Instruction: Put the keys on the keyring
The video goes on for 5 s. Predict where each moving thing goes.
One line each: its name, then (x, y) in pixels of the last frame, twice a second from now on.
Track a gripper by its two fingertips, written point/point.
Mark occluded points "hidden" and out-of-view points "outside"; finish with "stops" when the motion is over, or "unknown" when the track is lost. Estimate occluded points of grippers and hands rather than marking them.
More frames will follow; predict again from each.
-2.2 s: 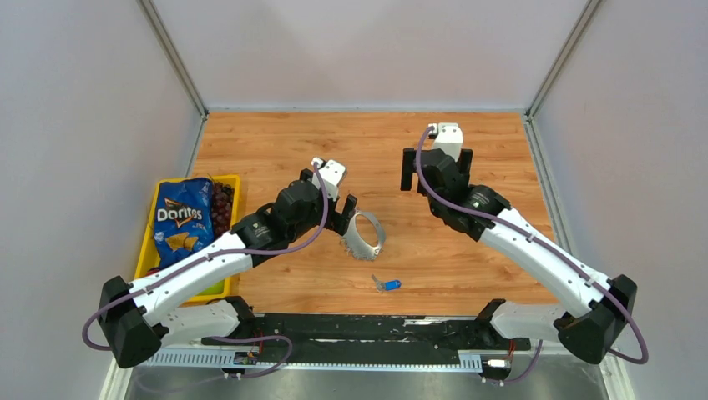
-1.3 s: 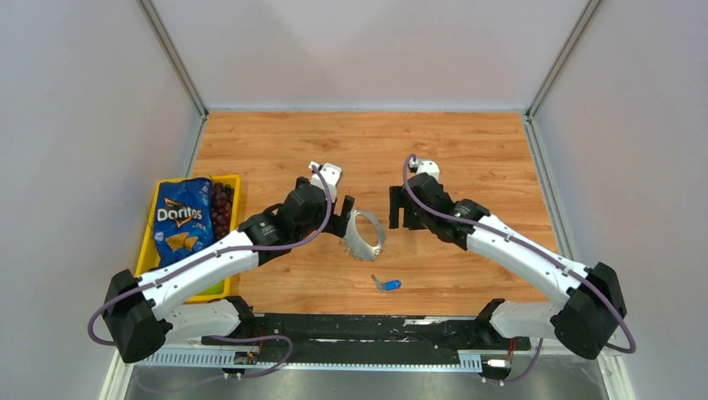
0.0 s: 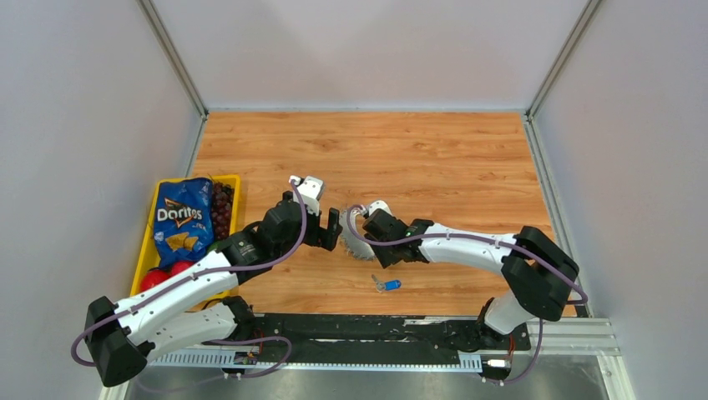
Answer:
large metal keyring disc: (363, 234) (363, 234) (362, 234) (360, 230) (357, 226) (362, 234) (360, 237) (356, 235) (355, 240) (357, 247) (348, 246)
robot's left gripper: (312, 215)/(341, 227) (311, 215)/(340, 227) (310, 215)/(339, 226) (308, 214)/(337, 225) (308, 212)/(337, 223) (313, 204)/(340, 219) (317, 197)/(338, 221) (325, 196)/(339, 228) (333, 213)/(337, 232) (344, 229)/(344, 240) (345, 230)/(345, 240)
robot's right gripper: (385, 257)/(397, 249) (380, 252)/(389, 245) (379, 252)/(383, 248) (378, 250)/(378, 250) (371, 238)/(371, 238) (365, 225)/(365, 225) (363, 214)/(363, 214) (358, 218)/(358, 218) (359, 231)/(359, 231) stops

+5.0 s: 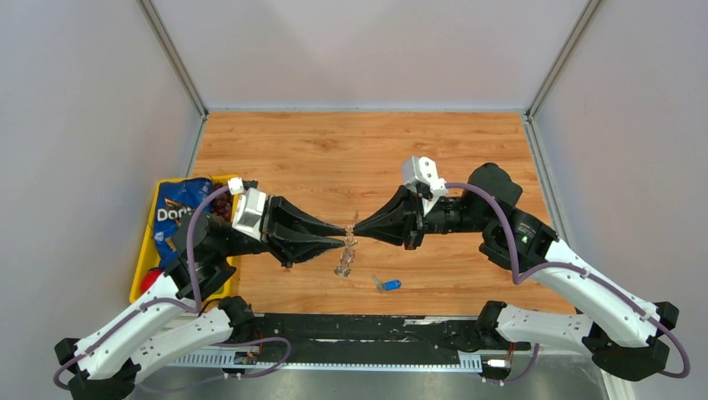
large metal keyring disc: (348, 245) (348, 252) (350, 250) (347, 249) (344, 251) (344, 245) (346, 242) (351, 230) (348, 226) (335, 222) (323, 217)
robot's left gripper: (345, 231)/(345, 240) (339, 221)/(339, 237) (344, 221)/(344, 236) (343, 221)/(343, 236) (343, 223)/(343, 234) (344, 227)/(344, 227) (345, 222)/(345, 222) (347, 211)/(347, 211) (339, 205)/(339, 205) (331, 207)/(331, 207) (320, 203)/(320, 203)
robot's right gripper: (354, 230)/(354, 230) (353, 234)/(353, 234) (353, 233)/(353, 233) (350, 230)/(350, 230) (348, 232)/(348, 232) (348, 230)/(348, 230) (351, 230)/(351, 225) (366, 231)/(372, 211) (374, 247)/(388, 234) (388, 280)/(398, 274) (382, 285)/(390, 280)

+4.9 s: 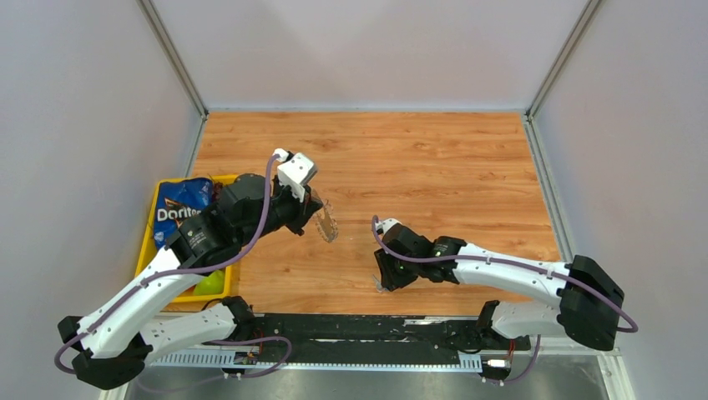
large metal keyring disc: (324, 218) (323, 221) (322, 225) (321, 224) (322, 221) (329, 225) (340, 234) (343, 239) stops
key with blue tag: (387, 284) hidden hidden (387, 288) (384, 280) (374, 269) (361, 258) (354, 243) (351, 241) stops
robot's left gripper: (321, 203)/(321, 203) (315, 204)/(315, 204) (313, 207)/(313, 207) (314, 206)/(314, 206) (316, 206)/(316, 206) (326, 211)/(326, 211) (333, 219)/(333, 219) (337, 226)/(337, 226) stops
robot's right gripper: (383, 285)/(391, 280) (381, 289)/(389, 285) (378, 286)/(385, 283) (381, 283)/(381, 283) (381, 276)/(381, 276) (373, 259)/(373, 259) (363, 254)/(363, 254) (358, 238)/(358, 238) (348, 231)/(348, 231) (347, 224)/(347, 224) (346, 224)/(346, 224)

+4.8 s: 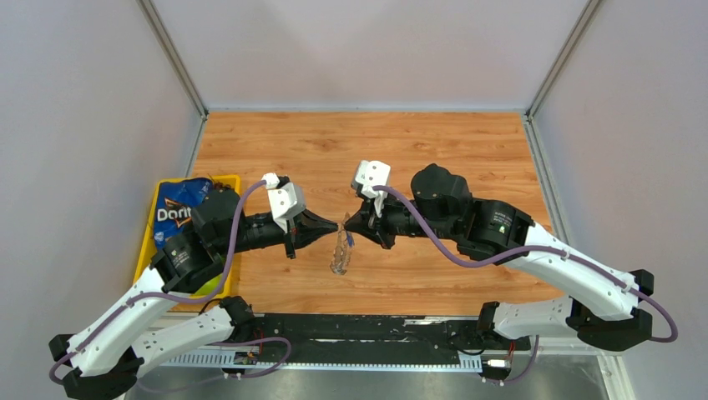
key with blue tag: (350, 238) (350, 233) (349, 235) (346, 238) (342, 238) (341, 240) (342, 243) (343, 242) (341, 239) (338, 246) (341, 249)
robot's right gripper: (346, 226)/(346, 226) (350, 223)/(350, 223) (345, 225)/(345, 225) (343, 225)/(343, 225) (342, 221)/(342, 221) (343, 220)/(343, 220) (345, 225)/(345, 225) (347, 231)/(348, 228) (351, 227)/(355, 214) (342, 238)/(343, 222) (338, 242)/(338, 231)

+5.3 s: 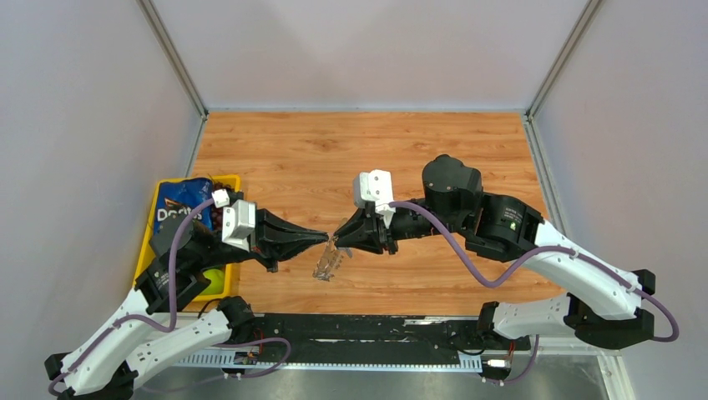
large metal keyring disc: (331, 252) (330, 252) (332, 260) (333, 269) (330, 268) (325, 267) (327, 263) (328, 259) (328, 257) stops
key with blue tag: (344, 250) (346, 254) (344, 259) (342, 265) (341, 267) (338, 265) (338, 259) (337, 252) (334, 249) stops
robot's left gripper: (328, 236)/(328, 236) (328, 236)/(328, 236) (319, 228)/(322, 253) (326, 231)/(328, 250) (325, 236)/(327, 249) (328, 243)/(329, 249) (328, 247)/(328, 247) (329, 240)/(329, 240) (330, 236)/(330, 236) stops
robot's right gripper: (335, 241)/(335, 234) (335, 237)/(335, 237) (339, 239)/(339, 239) (334, 253)/(334, 253) (332, 252)/(332, 252) (330, 250)/(330, 250) (330, 249)/(330, 249) (335, 248)/(336, 239) (337, 241)/(338, 233) (336, 235)/(336, 235) (334, 239)/(334, 239)

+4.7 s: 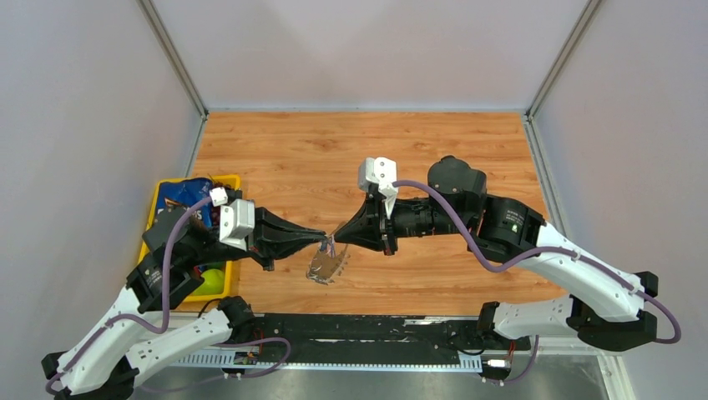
large metal keyring disc: (329, 255) (323, 254) (321, 252) (313, 243) (309, 239) (320, 241) (310, 227) (312, 231) (311, 241) stops
key with blue tag: (331, 245) (329, 247) (327, 246) (325, 245) (322, 244) (321, 239) (315, 230) stops
robot's left gripper: (326, 235)/(326, 235) (326, 232)/(326, 232) (324, 229)/(324, 229) (321, 226)/(321, 226) (318, 224)/(318, 224) (314, 214)/(314, 214) (307, 209)/(307, 209) stops
robot's right gripper: (335, 237)/(335, 237) (334, 239)/(334, 239) (332, 240)/(332, 240) (328, 240)/(328, 240) (323, 238)/(323, 238) (322, 245)/(323, 238) (334, 232)/(337, 220) (324, 211)/(327, 197) (315, 212)/(317, 204) (313, 214)/(315, 205) (311, 217)/(311, 212)

